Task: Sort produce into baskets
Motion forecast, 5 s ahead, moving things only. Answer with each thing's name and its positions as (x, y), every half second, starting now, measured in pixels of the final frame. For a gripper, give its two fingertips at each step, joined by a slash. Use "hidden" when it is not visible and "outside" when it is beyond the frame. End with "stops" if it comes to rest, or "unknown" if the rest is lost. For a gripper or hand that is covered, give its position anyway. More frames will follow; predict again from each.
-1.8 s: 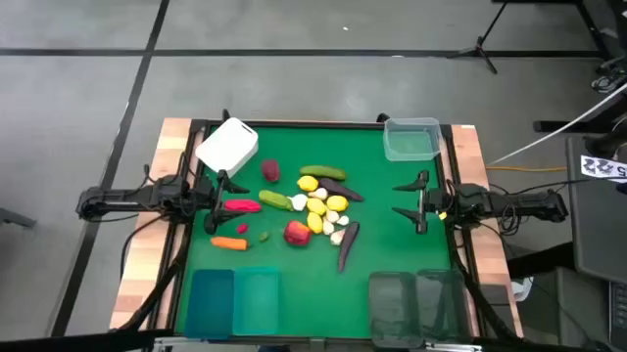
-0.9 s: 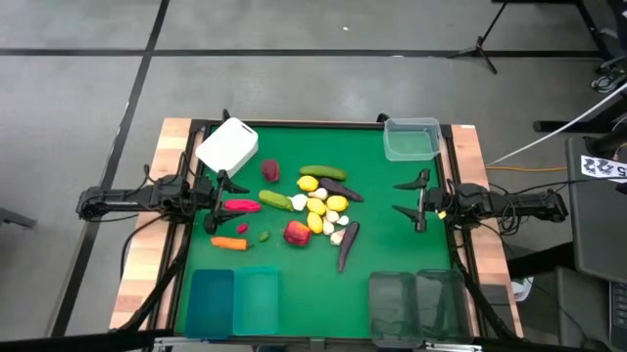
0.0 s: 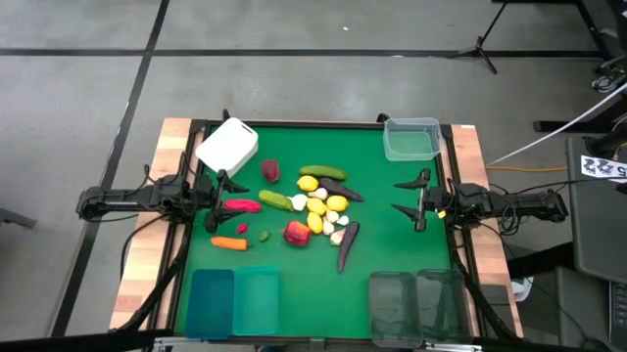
long red chili pepper: (241, 205) (241, 205) (241, 205) (241, 205) (241, 205) (241, 205) (241, 206) (241, 207) (244, 225) (250, 253) (255, 280)
robot's left gripper: (250, 193)/(246, 212) (250, 186)/(247, 203) (246, 182)/(241, 193) (258, 175)/(262, 195) (250, 189)/(256, 208) (249, 196)/(253, 214) (246, 198)/(250, 215) (246, 205)/(248, 212) (267, 199)/(269, 204) (290, 240)/(289, 247) (275, 276)/(277, 282)

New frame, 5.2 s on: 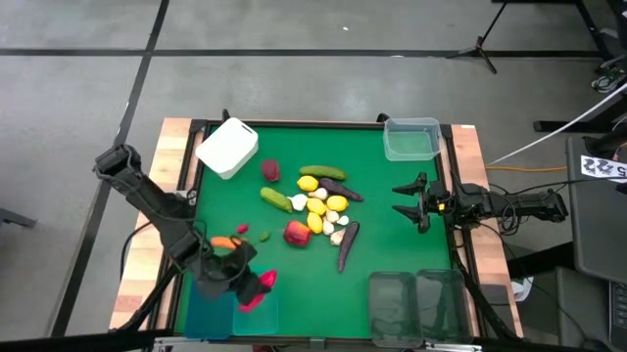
long red chili pepper: (258, 291) (237, 296) (218, 300) (216, 298) (215, 297) stops
robot's left gripper: (266, 288)/(269, 291) (220, 285)/(227, 286) (214, 298)/(222, 299) (214, 291)/(221, 294) (214, 288)/(226, 295) (224, 262)/(235, 277) (224, 228)/(232, 245) (230, 236)/(234, 252) (231, 240)/(233, 255) (228, 243)/(230, 250) (235, 243)/(238, 248)

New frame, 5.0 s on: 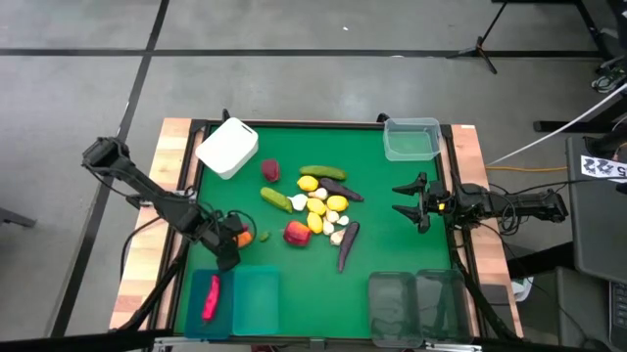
long orange pepper: (234, 242) (243, 255) (228, 280) (220, 291) (217, 296) (215, 299) (216, 300) (219, 301) (222, 303) stops
robot's left gripper: (235, 243)/(238, 248) (248, 253)/(250, 258) (230, 282)/(234, 285) (211, 299)/(217, 301) (213, 302)/(220, 304) (212, 300)/(218, 302) (215, 298)/(221, 301) (214, 298)/(221, 303) (218, 301)/(228, 313) (239, 237)/(250, 249) (227, 221)/(240, 230)

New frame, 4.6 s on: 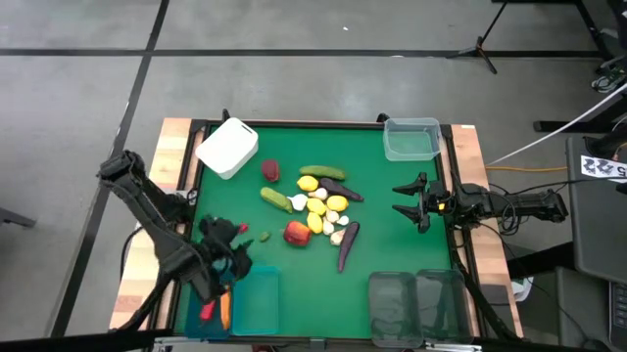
robot's left gripper: (242, 227)/(253, 239) (228, 223)/(239, 232) (234, 222)/(244, 231) (241, 220)/(250, 230) (240, 223)/(248, 232) (243, 227)/(246, 231) (251, 234)/(253, 237) (247, 271)/(248, 274) (222, 298)/(225, 301) (218, 301)/(221, 304) (217, 300)/(224, 310)

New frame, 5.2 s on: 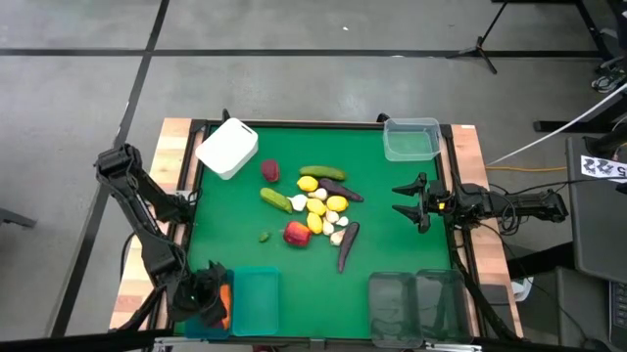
robot's left gripper: (221, 305)/(227, 316) (256, 234)/(261, 247) (264, 222)/(272, 233) (262, 225)/(269, 236) (260, 228)/(267, 239) (260, 228)/(267, 239) (261, 231)/(267, 239) (266, 235)/(270, 240) (265, 228)/(269, 233) (267, 227)/(273, 241) (262, 224)/(269, 238)

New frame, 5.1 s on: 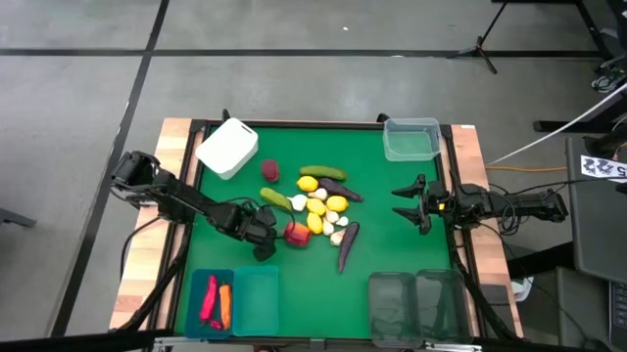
small green pepper: hidden hidden hidden hidden (243, 287) hidden hidden hidden hidden (216, 294) (216, 294)
robot's left gripper: (263, 224)/(270, 239) (265, 228)/(269, 236) (266, 230)/(269, 234) (271, 241)/(272, 245) (243, 291)/(244, 295) (219, 315)/(221, 318) (211, 299)/(213, 301) (208, 288)/(212, 292) (231, 294)/(235, 304) (282, 229)/(286, 243) (303, 213)/(303, 235)

